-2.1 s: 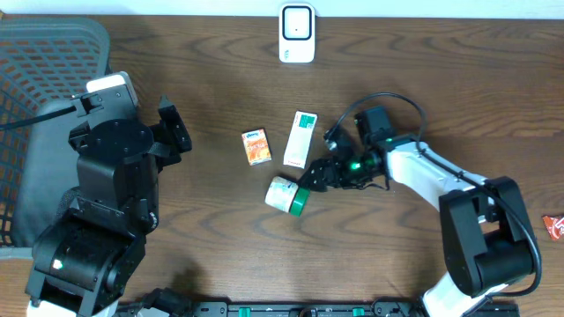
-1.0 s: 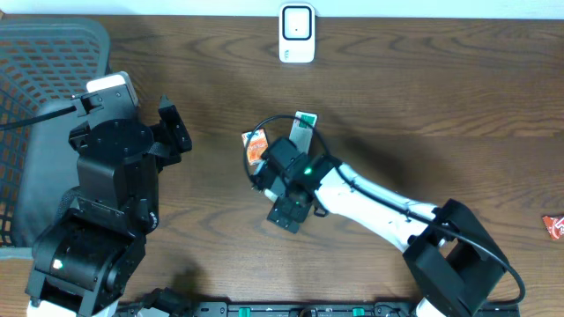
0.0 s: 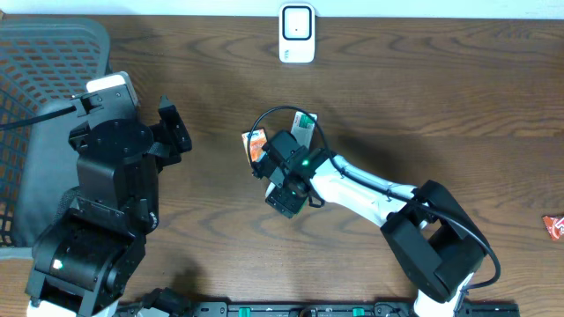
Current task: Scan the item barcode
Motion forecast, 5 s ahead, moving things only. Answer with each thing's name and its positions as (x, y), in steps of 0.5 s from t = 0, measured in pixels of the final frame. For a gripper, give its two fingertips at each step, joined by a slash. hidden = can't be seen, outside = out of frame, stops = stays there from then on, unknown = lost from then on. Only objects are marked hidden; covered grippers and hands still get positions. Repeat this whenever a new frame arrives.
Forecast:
white jar with green lid: (287, 196) (295, 184) (301, 175) (298, 179) (285, 173) (291, 161) (297, 154) (301, 170) (305, 193) (302, 204) (293, 215)
robot's right gripper: (275, 207)/(290, 185) (280, 191)/(290, 184) (290, 179)/(301, 174) (286, 182)/(296, 177) (276, 175)/(283, 175) (284, 158)/(286, 162) (290, 150)/(290, 154) (293, 166)/(297, 172) (295, 187)/(302, 198) (299, 205)/(308, 223) (299, 205)/(307, 232)

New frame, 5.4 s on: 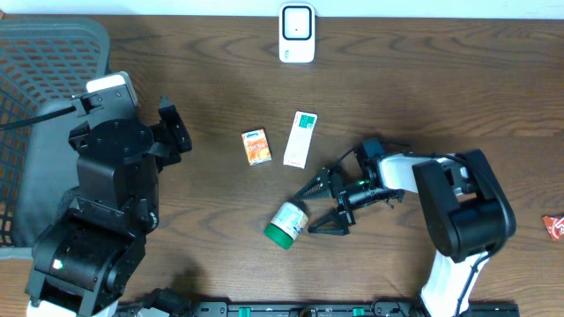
white jar with green lid: (286, 225) (283, 222) (282, 221) (281, 221) hidden hidden hidden hidden hidden hidden (275, 228)
robot's right gripper: (297, 199)/(309, 229) (320, 201)/(357, 200) (290, 238)/(319, 202) (283, 249)/(303, 212) (270, 236)/(300, 201) (244, 243)/(291, 235) (260, 243)/(306, 247) (267, 230)/(304, 236) (265, 239)/(298, 242) (275, 233)/(293, 234) (263, 241)/(286, 243)

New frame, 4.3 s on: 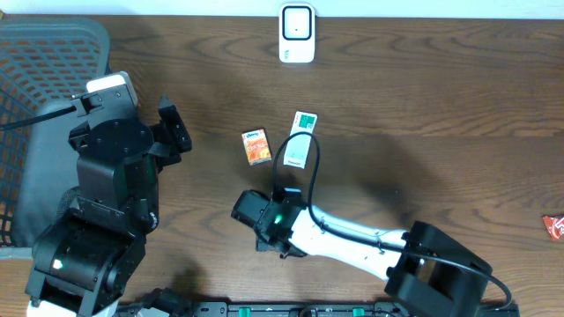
white jar with green lid: hidden hidden (278, 225) (284, 220) (288, 225) (287, 237) stops
robot's right gripper: (268, 238)/(296, 240) (272, 234)/(293, 236) (262, 241)/(283, 249) (270, 221)/(288, 235) (277, 238)/(294, 257) (271, 230)/(290, 259) (273, 217)/(297, 248) (291, 220)/(323, 240) (309, 210)/(332, 228) (286, 214)/(309, 254) (272, 215)/(293, 257)

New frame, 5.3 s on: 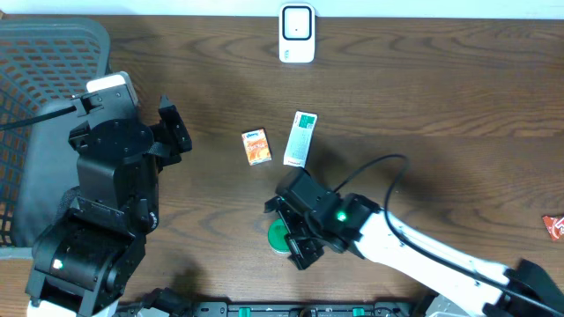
white jar with green lid: (284, 236) (288, 243) (281, 237) (306, 218) (315, 220) (315, 220) (314, 220) (313, 220) (313, 220) (306, 217) (306, 217)
robot's right gripper: (266, 213)/(286, 254) (273, 234)/(286, 259) (267, 231)/(291, 249) (292, 217)/(320, 219) (297, 225)/(336, 219) (297, 218)/(340, 213) (309, 226)/(356, 232) (309, 217)/(350, 242) (308, 214)/(340, 247) (301, 213)/(329, 244) (284, 214)/(316, 244)

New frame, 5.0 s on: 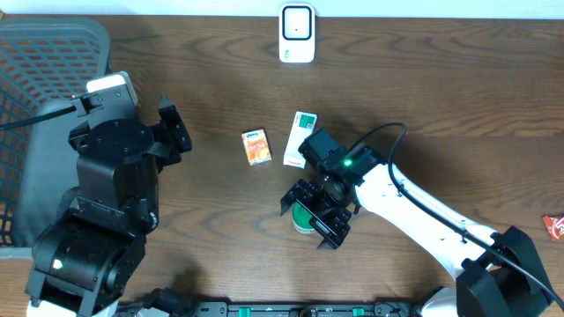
white jar with green lid: (306, 217) (302, 217) (285, 213) (287, 210) (277, 200) (270, 203) stops
robot's right gripper: (284, 214)/(316, 244) (294, 203)/(315, 241) (291, 196)/(308, 232) (274, 204)/(300, 234) (282, 218)/(313, 245) (295, 207)/(330, 233) (280, 191)/(316, 217) (269, 186)/(302, 213) (266, 189)/(309, 190) (273, 200)/(306, 173) (268, 216)/(281, 175)

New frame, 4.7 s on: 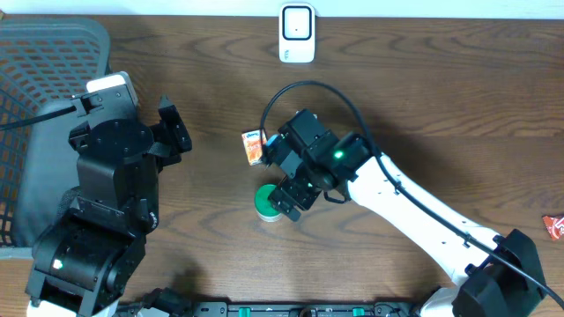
white jar with green lid: (270, 203) (270, 203) hidden hidden (275, 210) (280, 205) (285, 203) (288, 203) hidden (292, 202) (292, 202)
robot's right gripper: (275, 206)/(300, 172) (268, 221)/(278, 181) (265, 239)/(269, 198) (265, 225)/(269, 199) (262, 219)/(283, 204) (264, 200)/(304, 203) (267, 203)/(308, 206) (277, 207)/(302, 204) (281, 218)/(301, 188) (270, 202)/(300, 172) (259, 204)/(303, 205)

